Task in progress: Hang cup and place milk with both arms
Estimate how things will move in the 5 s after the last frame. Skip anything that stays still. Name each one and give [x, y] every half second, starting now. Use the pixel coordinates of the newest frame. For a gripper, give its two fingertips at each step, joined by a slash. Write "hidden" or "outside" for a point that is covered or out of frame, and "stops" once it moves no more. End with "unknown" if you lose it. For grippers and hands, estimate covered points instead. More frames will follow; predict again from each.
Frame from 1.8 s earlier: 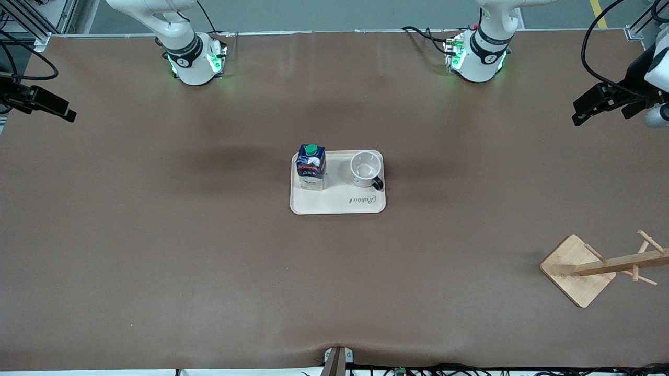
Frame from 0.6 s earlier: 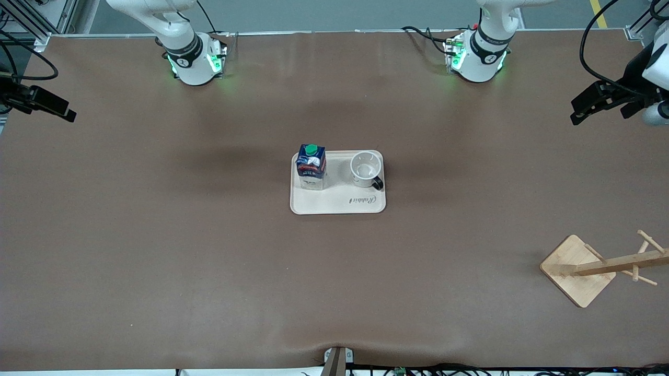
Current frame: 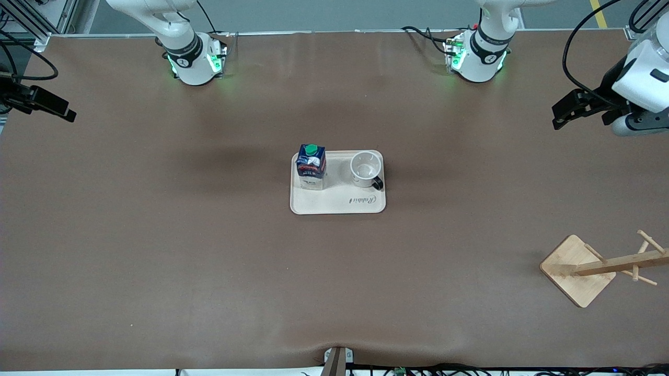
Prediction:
white smiley mug: [366, 169] [366, 169] [366, 169] [366, 169] [366, 169] [366, 169] [365, 170] [382, 173] [417, 176] [480, 178] [540, 175]
robot's left gripper: [557, 124]/[602, 120] [527, 130]/[571, 128] [461, 146]/[499, 144] [411, 156]/[443, 149] [375, 161]/[403, 151] [367, 161]/[391, 151] [374, 160]/[380, 157] [381, 163]/[382, 163] [428, 171]/[430, 170] [498, 173]/[500, 173] [561, 174]/[563, 174]
robot's right gripper: [33, 110]/[73, 118] [33, 110]/[73, 118] [33, 110]/[73, 118] [33, 110]/[73, 118] [33, 110]/[72, 118] [33, 110]/[72, 118] [33, 110]/[72, 118] [33, 110]/[72, 118] [33, 110]/[72, 118] [32, 111]/[72, 118] [25, 124]/[64, 132]

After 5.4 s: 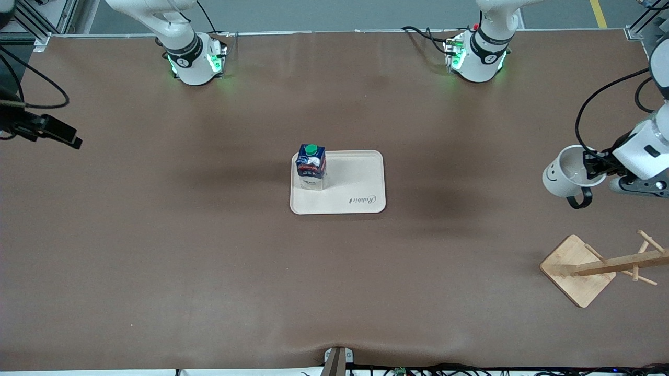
white smiley mug: [573, 173] [601, 173] [612, 187] [620, 202] [627, 215] [634, 223] [626, 247] [627, 246] [628, 241] stops
blue and white milk carton: [311, 166] [311, 166] [311, 166] [311, 166] [311, 166] [311, 166] [311, 166] [313, 167] [315, 168] [270, 169] [226, 169]
robot's left gripper: [590, 173]/[593, 173] [620, 175]/[622, 175] [637, 190]/[639, 190] [640, 210]/[642, 210] [652, 217]/[654, 218] [658, 226]/[660, 226] [641, 227]/outside [635, 212]/outside [621, 184]/[668, 184] [608, 161]/[657, 160] [604, 138]/[655, 136]
robot's right gripper: [39, 138]/[79, 145] [58, 150]/[103, 155] [75, 148]/[115, 154] [105, 150]/[137, 155] [170, 154]/[202, 157] [243, 145]/[276, 154] [280, 151]/[310, 162] [290, 152]/[320, 162] [303, 156]/[327, 163] [276, 150]/[296, 160] [204, 157]/[222, 165]

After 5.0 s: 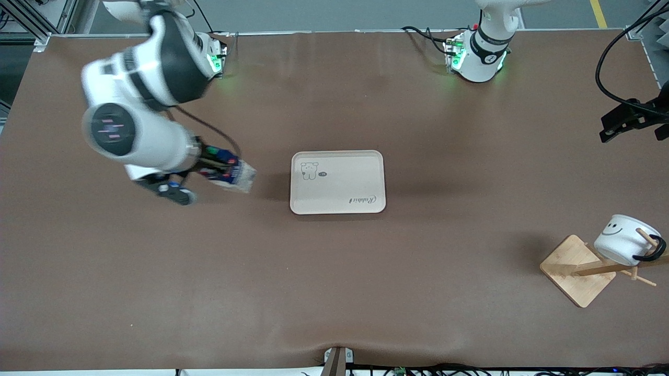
blue and white milk carton: [226, 169] [148, 178] [134, 175] [132, 169] [134, 168] stops
robot's left gripper: [604, 138]/[655, 136] [608, 129]/[657, 125] [598, 128]/[647, 126] [585, 123]/[633, 122] [575, 122]/[623, 123] [567, 116]/[614, 118] [564, 108]/[612, 109] [563, 106]/[611, 108] stops
robot's right gripper: [204, 157]/[222, 165] [112, 170]/[131, 176] [108, 165]/[126, 168] [108, 161]/[124, 164] [107, 159]/[129, 163] [107, 160]/[134, 163] [98, 153]/[129, 156] [72, 157]/[107, 160] [51, 168]/[90, 175] [47, 145]/[87, 153] [33, 145]/[76, 148]

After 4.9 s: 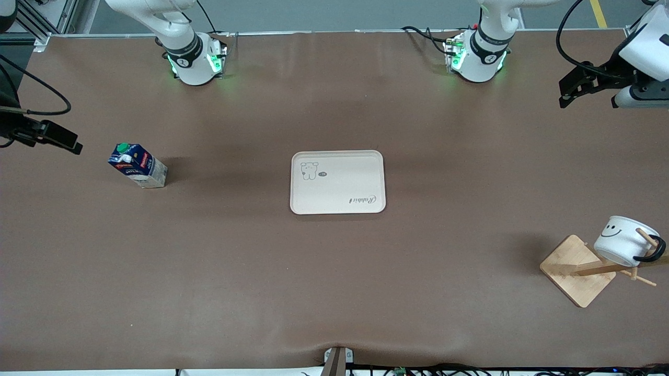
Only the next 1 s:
robot's right gripper: [37, 143]/[79, 150] [37, 132]/[80, 133] [33, 130]/[75, 132]

